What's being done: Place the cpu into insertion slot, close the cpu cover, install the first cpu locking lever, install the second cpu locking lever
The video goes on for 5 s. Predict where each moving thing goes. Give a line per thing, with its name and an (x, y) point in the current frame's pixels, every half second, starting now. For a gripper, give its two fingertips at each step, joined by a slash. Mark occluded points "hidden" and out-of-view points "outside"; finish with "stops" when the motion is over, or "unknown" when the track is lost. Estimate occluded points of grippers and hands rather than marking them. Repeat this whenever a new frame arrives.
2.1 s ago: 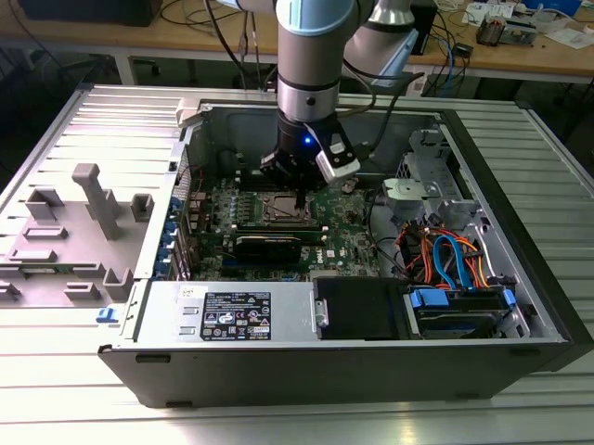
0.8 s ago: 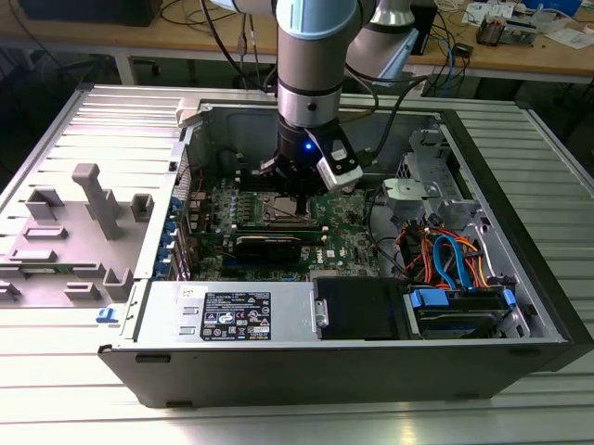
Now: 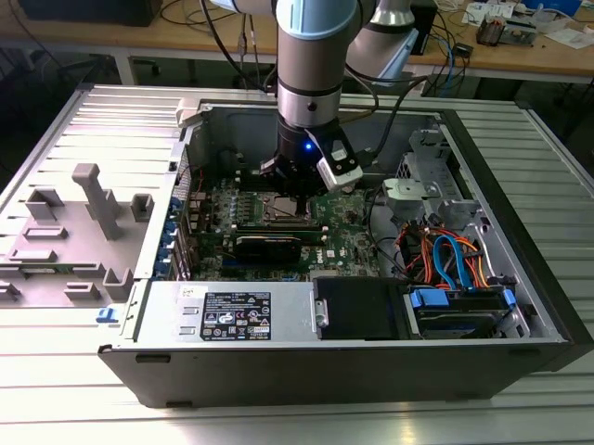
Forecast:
gripper: (301, 209)/(300, 209) (301, 209)/(300, 209) (298, 210)/(298, 210) (293, 210)/(292, 210) (290, 211)/(289, 211) (284, 212)/(283, 212) (280, 215)/(280, 215) (278, 216)/(278, 216) (275, 216)/(275, 216) (272, 217)/(272, 217) (270, 219)/(270, 219)

